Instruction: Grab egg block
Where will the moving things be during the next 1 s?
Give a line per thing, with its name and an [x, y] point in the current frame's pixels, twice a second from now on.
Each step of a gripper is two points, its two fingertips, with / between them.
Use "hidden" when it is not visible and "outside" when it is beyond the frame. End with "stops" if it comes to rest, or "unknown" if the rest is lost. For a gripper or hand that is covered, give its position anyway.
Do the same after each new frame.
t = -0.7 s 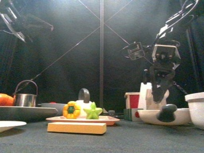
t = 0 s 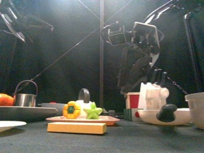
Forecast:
right gripper: [123, 93]/[121, 95] [99, 104]/[95, 100] [87, 122]/[94, 121]

